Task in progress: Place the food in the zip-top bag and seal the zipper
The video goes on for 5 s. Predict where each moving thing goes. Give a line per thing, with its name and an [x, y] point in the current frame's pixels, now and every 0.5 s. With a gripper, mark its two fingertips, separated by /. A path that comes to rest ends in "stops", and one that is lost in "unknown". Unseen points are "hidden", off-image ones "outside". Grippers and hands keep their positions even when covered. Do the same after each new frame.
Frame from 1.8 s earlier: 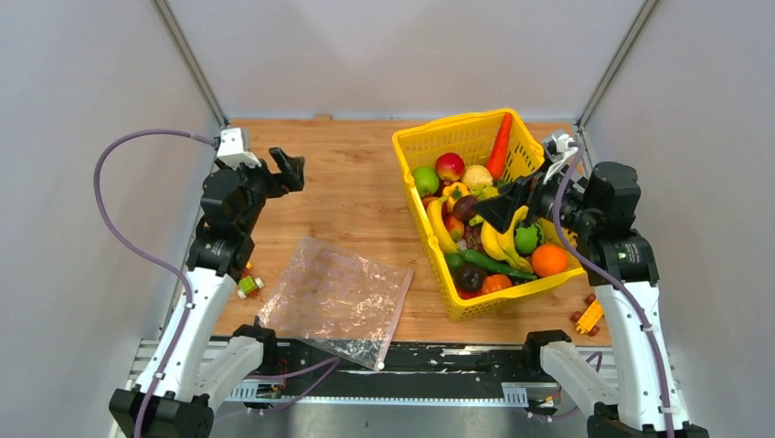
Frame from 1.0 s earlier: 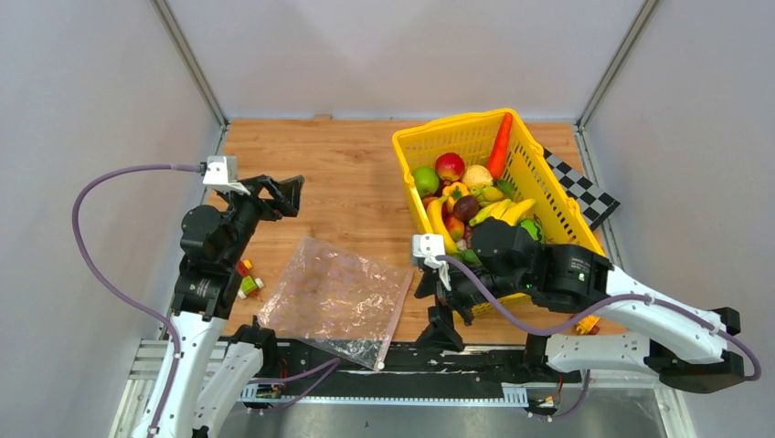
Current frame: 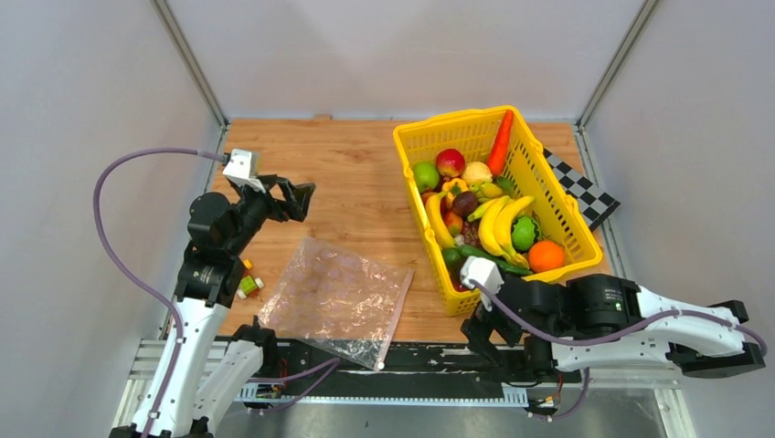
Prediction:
yellow plastic basket: [496, 209] [494, 188] [486, 170] stops
clear zip-top bag: [337, 301] [337, 301] [337, 301] [337, 301] [337, 301] [336, 299] [331, 290] [328, 277] [325, 264] stops
large banana bunch: [503, 231] [501, 206] [495, 186] stops
small banana bunch: [488, 191] [485, 170] [479, 152] stops
orange carrot: [500, 144] [495, 124] [490, 109] stops
robot's left gripper: [277, 176]/[312, 184] [299, 185]/[328, 194] [330, 222]/[358, 233] [365, 285]/[392, 304] [377, 311]/[401, 330] [386, 315]/[392, 320] [383, 310]/[383, 310] [370, 278]/[370, 278] [361, 265]/[361, 265] [347, 257]/[347, 257] [350, 259]/[350, 259]
robot's right gripper: [469, 345]/[490, 306] [469, 282]/[508, 267] [465, 247]/[503, 241] [460, 262]/[486, 257] [478, 254]/[503, 255] [482, 254]/[507, 258] [475, 258]/[496, 259] [447, 262]/[459, 247] [405, 269]/[417, 255] [379, 260]/[392, 251] [358, 251]/[370, 246]

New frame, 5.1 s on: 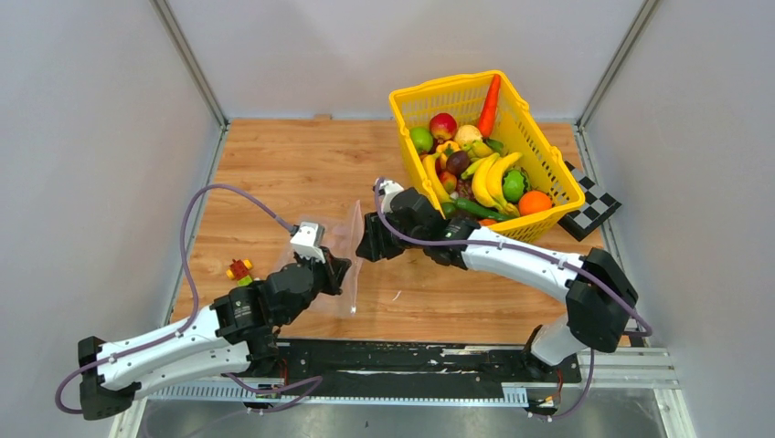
clear zip-top bag: [322, 261] [324, 261] [325, 260] [328, 256] [333, 253] [336, 255] [338, 257] [339, 254] [333, 251] stops
robot's left gripper: [349, 260]/[349, 260] [347, 259]/[347, 259] [348, 260]/[348, 260] [345, 261]/[345, 261] [342, 261]/[365, 265] [342, 264]/[357, 267] [347, 263]/[347, 263] [331, 241]/[331, 241] [325, 253]/[325, 253] [335, 252]/[335, 252] [344, 254]/[344, 254]
robot's right gripper: [357, 252]/[368, 248] [351, 256]/[355, 255] [353, 257]/[354, 257] [357, 253]/[358, 252] [358, 250]/[358, 250] [360, 253]/[361, 253] [366, 259]/[366, 258] [368, 244]/[369, 244] [367, 246]/[375, 243] [380, 231]/[396, 217] [474, 167]/[500, 165]

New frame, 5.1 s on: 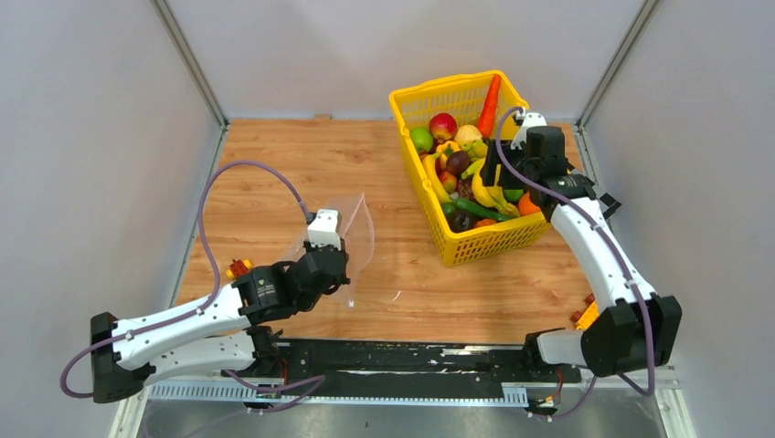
large banana bunch: [494, 184] [490, 183] [488, 179] [490, 168] [453, 189] [410, 237] [394, 265] [393, 269] [392, 265] stops
robot's left gripper: [346, 254]/[346, 254] [350, 255]/[350, 255] [351, 256]/[351, 256] [353, 257]/[353, 257] [357, 259]/[357, 259] stops
robot's right gripper: [481, 172]/[507, 172] [478, 181]/[492, 181] [478, 179]/[487, 179] [483, 169]/[492, 168] [455, 186]/[459, 182] [406, 256]/[410, 250] [386, 276]/[393, 270] [386, 285]/[392, 276] [393, 288]/[398, 278] [388, 287]/[392, 278] [395, 284]/[399, 277]

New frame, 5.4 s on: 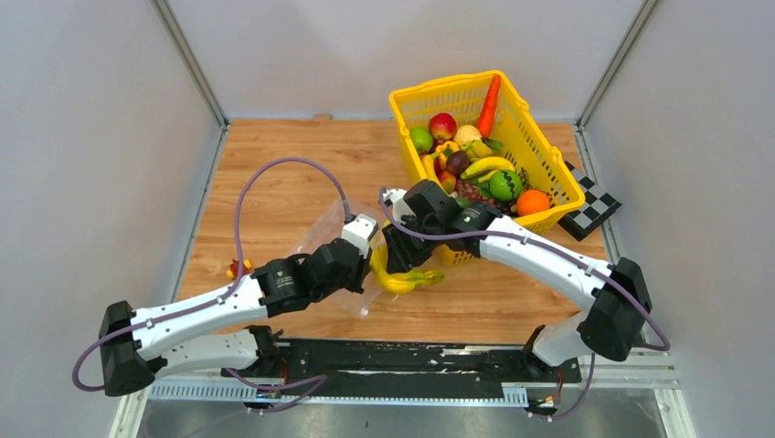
clear zip-top bag: [341, 259] [330, 262] [328, 263] [327, 264] [330, 263] [338, 261] [362, 263] [339, 237] [334, 239] [342, 253] [345, 256]
large banana bunch: [400, 261] [383, 269] [372, 275] [366, 276] [365, 271] [366, 262] [369, 264] [336, 253] [320, 264] [318, 279] [319, 282]
robot's left gripper: [370, 268]/[370, 268] [374, 263]/[374, 263] [358, 271]/[358, 271] [349, 277]/[349, 277] [347, 279]/[347, 279] [354, 278]/[354, 278] [369, 257]/[369, 257] [329, 229]/[329, 229] [323, 229]/[323, 229] [345, 242]/[345, 242] [353, 248]/[353, 248]
robot's right gripper: [389, 269]/[396, 264] [372, 262]/[389, 249] [395, 297]/[410, 279] [387, 307]/[393, 282] [387, 304]/[388, 298] [377, 291]/[378, 289] [374, 266]/[384, 252] [385, 257]/[397, 230] [449, 185]/[486, 176] [466, 184]/[500, 182] [478, 151]/[500, 143]

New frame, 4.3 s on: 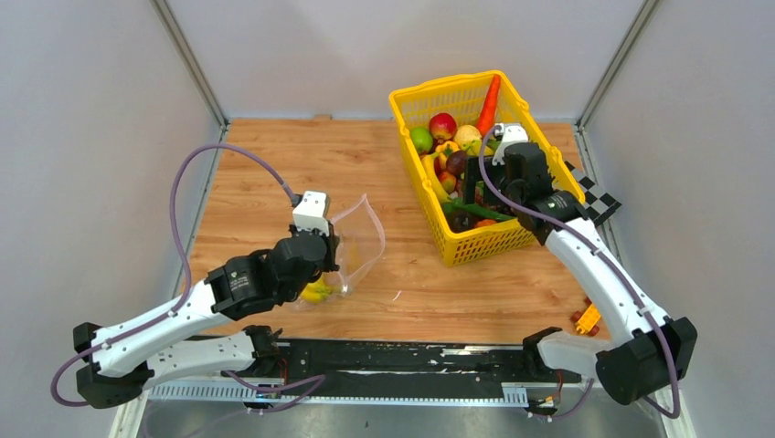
small banana bunch: [478, 150] [478, 150] [478, 150] [475, 144] [473, 140] [470, 147] [461, 166] [446, 189] [424, 216] [398, 236] [383, 245]
orange carrot: [489, 108] [489, 108] [489, 108] [489, 106] [492, 101] [496, 92] hidden [475, 149] stops
robot's left gripper: [337, 237]/[337, 237] [354, 246]/[354, 246] [352, 248]/[352, 248] [350, 247]/[350, 247] [350, 247]/[350, 247] [350, 249]/[350, 249] [351, 252]/[351, 252] stops
robot's right gripper: [463, 187]/[499, 183] [476, 161]/[501, 156] [471, 159]/[488, 147] [471, 153]/[487, 141] [475, 146]/[483, 140] [473, 144]/[482, 137] [462, 174]/[469, 168] [468, 187]/[474, 178] [444, 238]/[443, 226] [413, 245]/[413, 235] [405, 232]/[408, 225]

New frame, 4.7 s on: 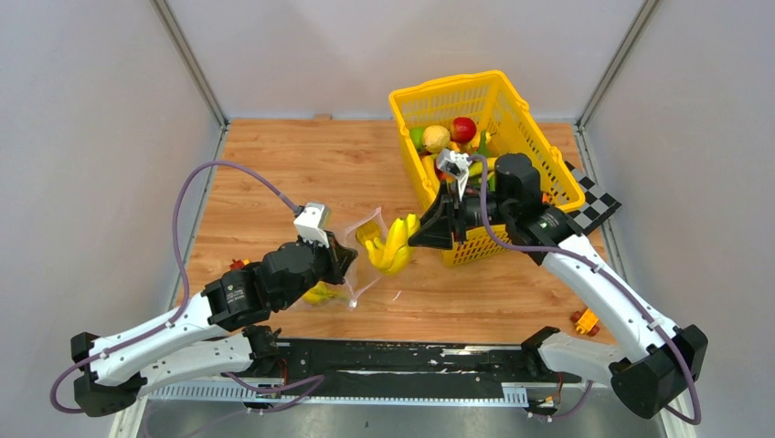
small banana bunch: [387, 244] [381, 245] [374, 246] [362, 270] stops
robot's right gripper: [408, 240]/[409, 231] [397, 238]/[399, 229] [386, 245]/[389, 234] [384, 256]/[389, 224] [398, 225]/[416, 194] [432, 183]/[464, 173] [437, 153]/[468, 151] [472, 134]/[503, 140] [471, 151]/[484, 153] [481, 144]/[482, 144] [484, 153]/[485, 153]

